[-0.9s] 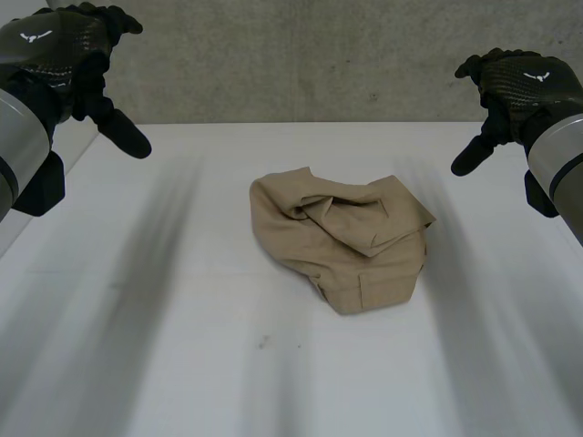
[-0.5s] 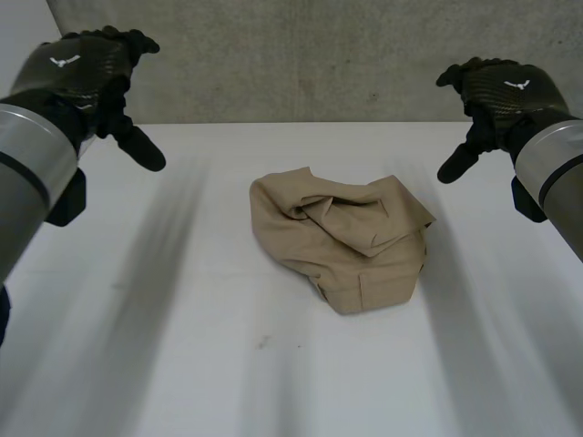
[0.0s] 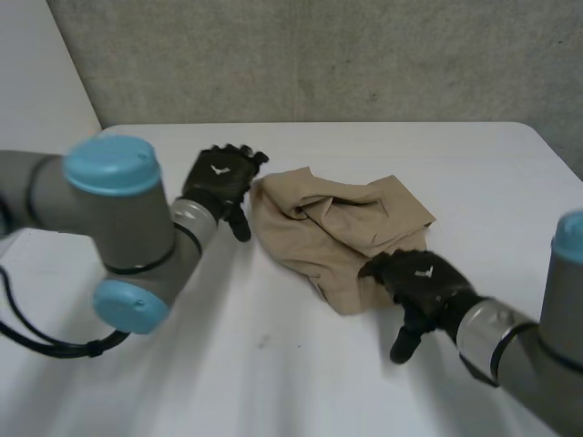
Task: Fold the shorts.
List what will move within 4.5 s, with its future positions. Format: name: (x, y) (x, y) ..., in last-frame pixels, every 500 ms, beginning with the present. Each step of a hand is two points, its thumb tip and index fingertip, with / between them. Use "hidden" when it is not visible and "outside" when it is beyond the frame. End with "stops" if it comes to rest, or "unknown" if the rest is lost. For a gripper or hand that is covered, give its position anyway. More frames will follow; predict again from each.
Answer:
khaki shorts: (342, 238) (336, 240) (302, 266) (290, 314) (288, 311) (285, 292) (268, 254) (250, 216) (241, 196) (238, 188)
left black-gloved robot hand: (245, 238)/(266, 159) (257, 246)/(275, 196) (224, 288)/(241, 216) (248, 294)/(264, 194) (323, 269)/(345, 216) (291, 208)/(304, 160) (256, 153)/(265, 101) (222, 98)/(227, 43) (197, 65)/(200, 16) (180, 46)/(181, 9)
right black-gloved robot hand: (396, 359)/(360, 274) (381, 317)/(357, 236) (381, 291)/(359, 205) (403, 301)/(362, 220) (423, 306)/(398, 229) (420, 288)/(401, 217) (377, 278)/(357, 215) (334, 269)/(312, 213) (312, 241)/(298, 194) (303, 201)/(304, 163)

